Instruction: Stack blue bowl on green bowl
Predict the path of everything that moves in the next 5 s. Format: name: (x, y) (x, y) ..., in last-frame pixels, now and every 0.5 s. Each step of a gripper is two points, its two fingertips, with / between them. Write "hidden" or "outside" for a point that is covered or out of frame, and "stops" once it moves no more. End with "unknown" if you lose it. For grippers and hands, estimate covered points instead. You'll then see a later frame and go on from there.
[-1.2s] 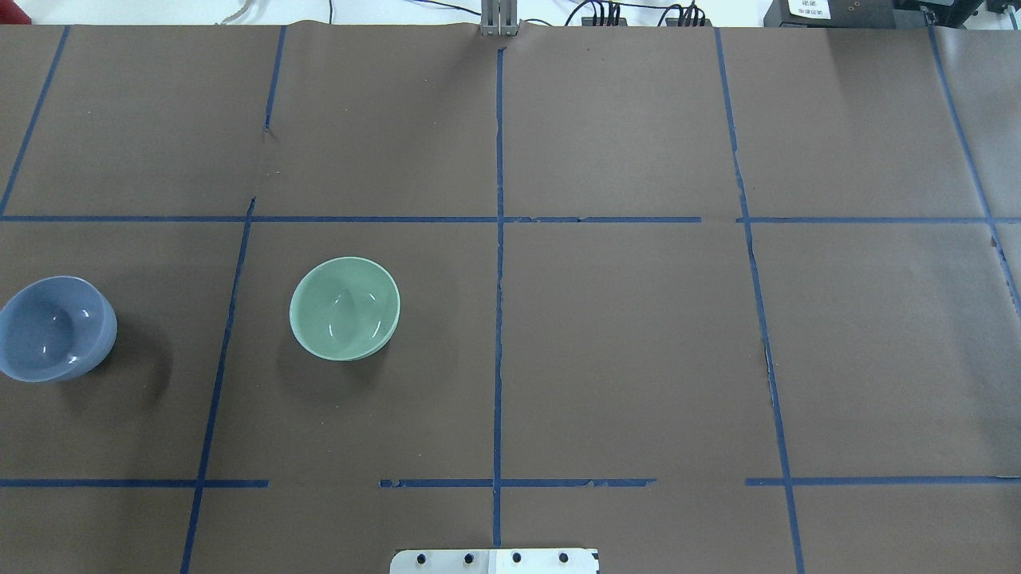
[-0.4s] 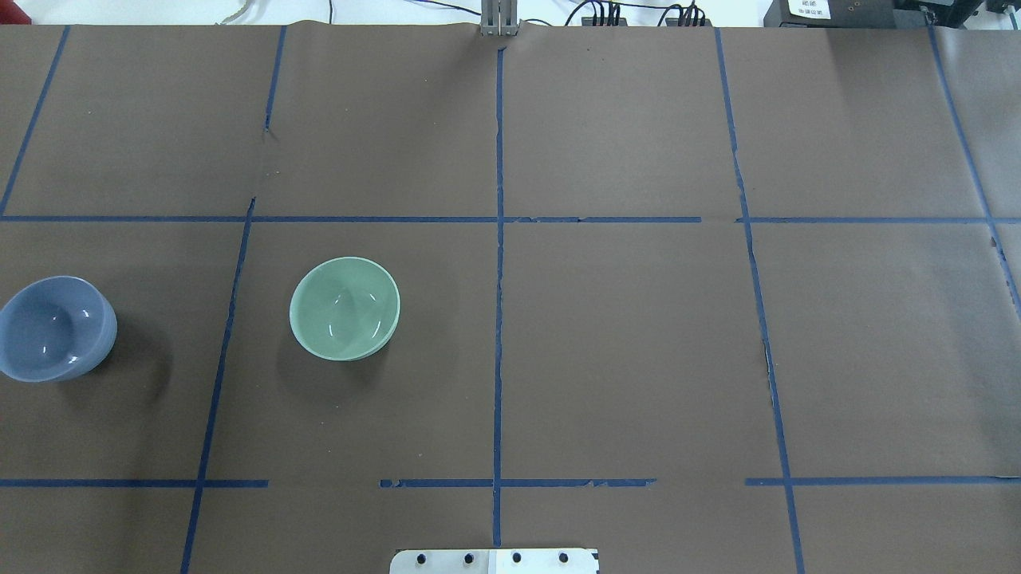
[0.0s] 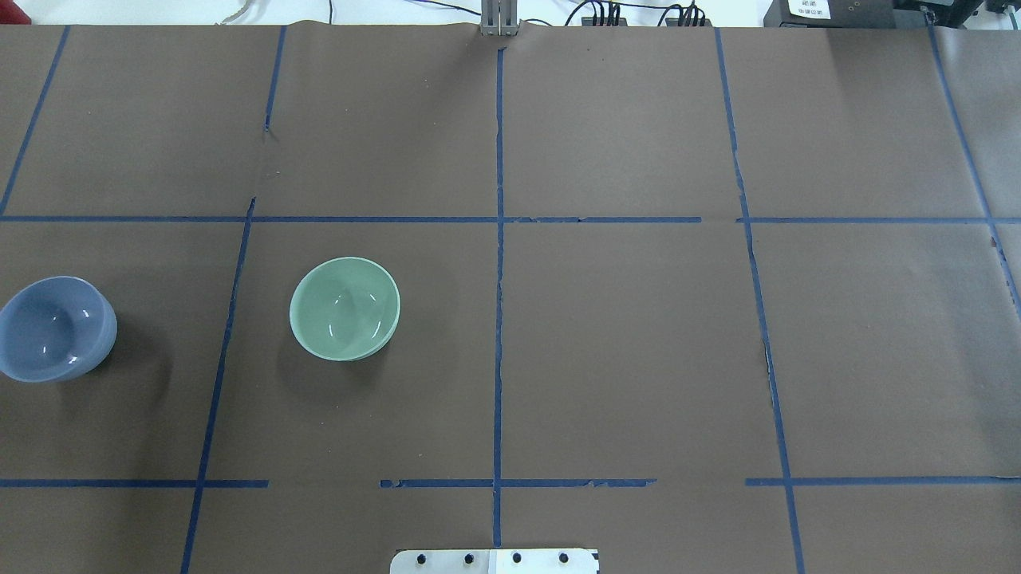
blue bowl: (56, 328) (56, 328) (56, 328) (56, 327) (59, 315) (91, 289) (202, 273) (303, 274) (340, 284) (339, 299) (339, 301)
black robot gripper: outside outside (24, 314)/(0, 327) (28, 323)/(0, 336) (19, 312)/(2, 319) (42, 289)/(32, 294) (152, 282)/(142, 287) (255, 289)/(245, 293) (294, 298)/(284, 303) (293, 311)/(283, 316) (299, 308)/(272, 317)

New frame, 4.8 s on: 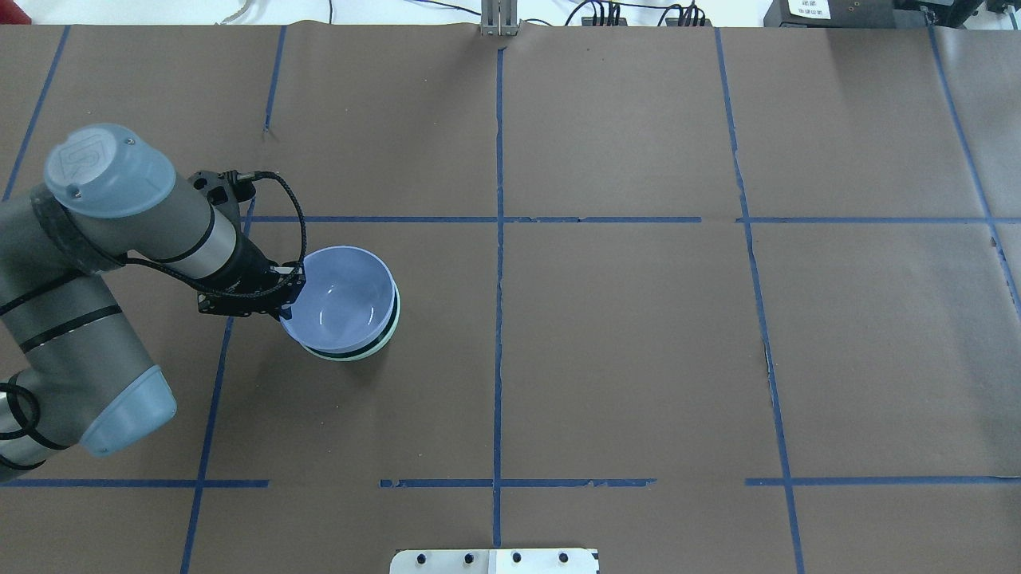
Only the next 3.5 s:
black robot gripper: (292, 312)/(282, 317) (310, 302)/(258, 316) (223, 281)/(169, 299) (51, 253)/(27, 269) outside outside outside outside

